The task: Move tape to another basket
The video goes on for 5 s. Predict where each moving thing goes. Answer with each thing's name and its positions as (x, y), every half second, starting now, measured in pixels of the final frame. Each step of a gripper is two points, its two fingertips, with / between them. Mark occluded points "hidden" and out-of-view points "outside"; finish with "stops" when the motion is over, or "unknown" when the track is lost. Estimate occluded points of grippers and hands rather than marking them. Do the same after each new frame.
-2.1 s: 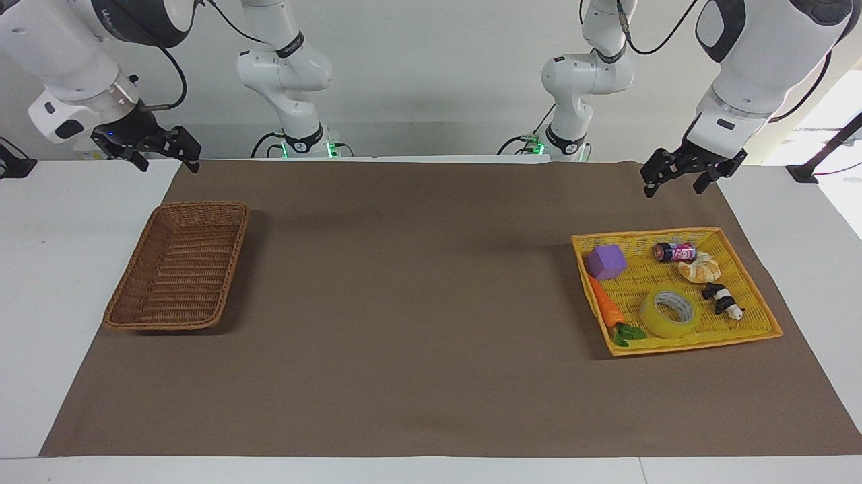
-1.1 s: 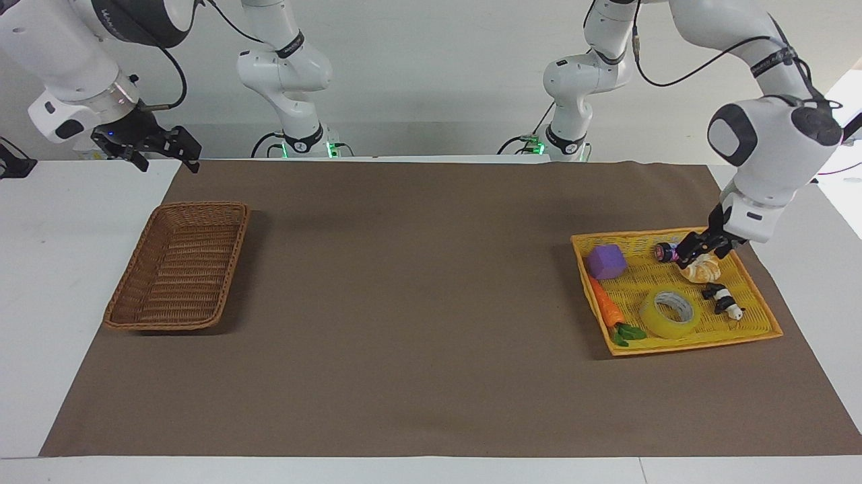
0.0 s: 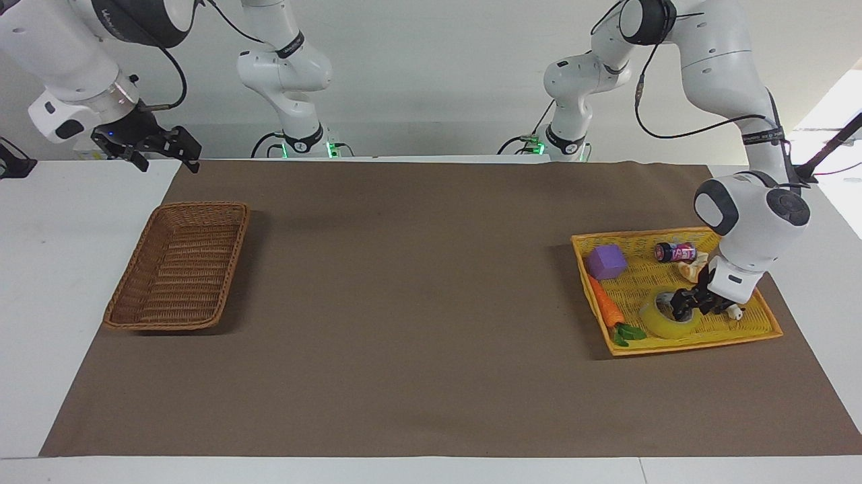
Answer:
yellow tape roll: (668, 313) (664, 313) (661, 314) (636, 296) (516, 280) (482, 273) (478, 270) (471, 267) (466, 265) stops
robot's left gripper: (678, 317)/(703, 312) (674, 318)/(684, 316) (672, 317)/(680, 316) (645, 299)/(652, 297) (514, 285)/(522, 283) (492, 278)/(500, 276) (487, 276)/(495, 274) (479, 272)/(487, 270) stops
robot's right gripper: (147, 167)/(194, 169) (147, 167)/(194, 169) (147, 167)/(194, 169) (149, 168)/(196, 169) (185, 186)/(226, 178) (286, 237)/(311, 223) (374, 267)/(394, 256) (406, 267)/(426, 253) (431, 269)/(451, 251) (441, 267)/(458, 248) (440, 267)/(456, 251)

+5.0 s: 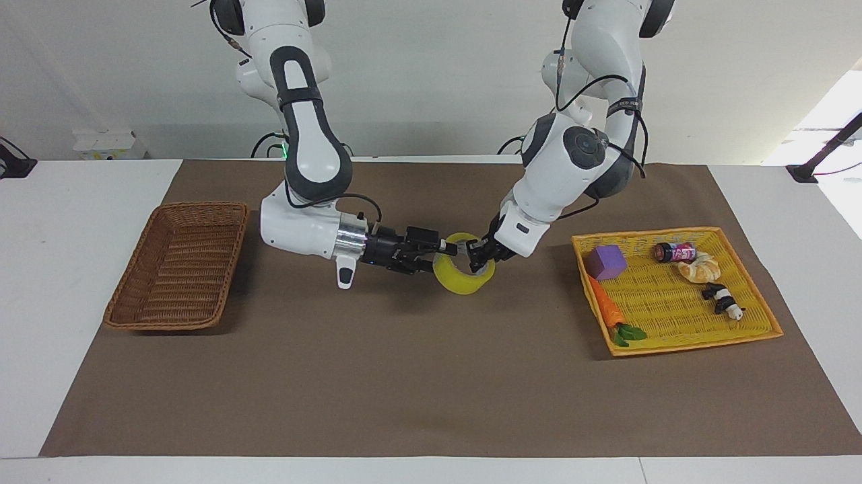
yellow tape roll: (463, 263) (463, 263) (463, 263) (463, 263) (462, 263) (456, 265) (353, 266) (238, 248) (194, 234) (196, 242) (198, 249)
robot's left gripper: (474, 270)/(482, 269) (474, 270)/(482, 269) (473, 270)/(481, 268) (473, 270)/(481, 268) (472, 259)/(497, 255) (567, 246)/(601, 238) (701, 225)/(734, 216) (698, 225)/(734, 216) (687, 195)/(728, 187) (677, 196)/(720, 189) (670, 198)/(713, 191)
robot's right gripper: (439, 267)/(456, 251) (446, 265)/(457, 255) (447, 265)/(457, 255) (447, 265)/(457, 255) (446, 265)/(455, 255) (445, 266)/(454, 256) (323, 273)/(328, 263) (194, 237)/(197, 225) (180, 240)/(184, 228) (180, 244)/(186, 232) (185, 252)/(191, 239)

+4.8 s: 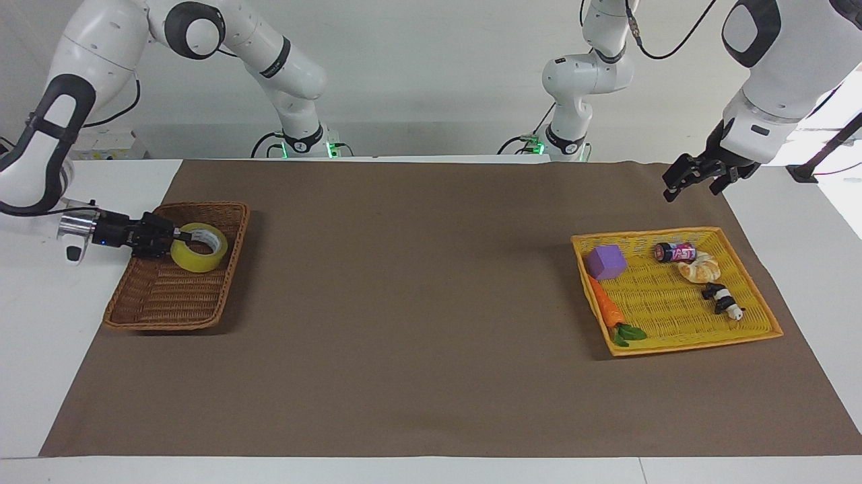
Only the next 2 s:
robot's right gripper: (186, 251)/(191, 239) (176, 263)/(189, 241) (138, 255)/(174, 230) (151, 216)/(197, 208) (148, 174)/(198, 171)

